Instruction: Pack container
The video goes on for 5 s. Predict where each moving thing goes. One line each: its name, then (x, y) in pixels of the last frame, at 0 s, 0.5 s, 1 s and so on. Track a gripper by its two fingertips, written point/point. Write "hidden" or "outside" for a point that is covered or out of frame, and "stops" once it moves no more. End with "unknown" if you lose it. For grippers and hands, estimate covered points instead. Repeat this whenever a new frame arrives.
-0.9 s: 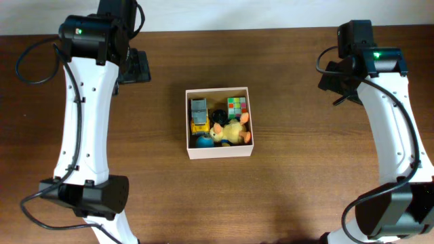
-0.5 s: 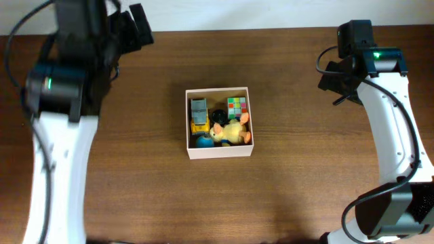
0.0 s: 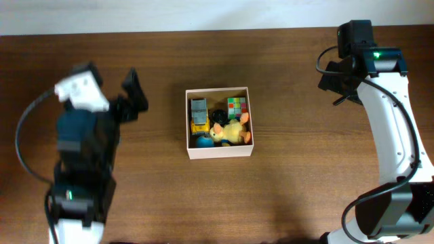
robot's left gripper: (91, 84)/(130, 73) (105, 140)/(140, 133) (108, 154)/(141, 149) (106, 159)/(139, 152) stops
robot's right gripper: (333, 84)/(368, 98) (333, 84)/(368, 98) (333, 84)/(368, 98) (333, 84)/(368, 98) (333, 84)/(368, 98) (333, 84)/(368, 98) (324, 78)/(363, 92) (359, 103)/(404, 124) (359, 128)/(391, 144) (331, 139)/(359, 150) (316, 145)/(347, 154)

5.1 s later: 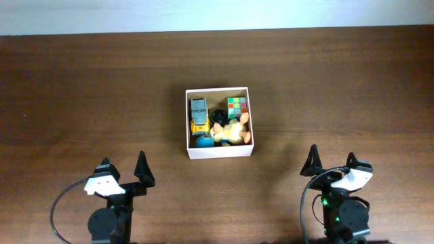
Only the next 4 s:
robot's right gripper: (314, 146)/(346, 153) (307, 148)/(343, 150) (305, 150)/(342, 148) (300, 152)/(337, 148) (306, 150)/(343, 148) stops

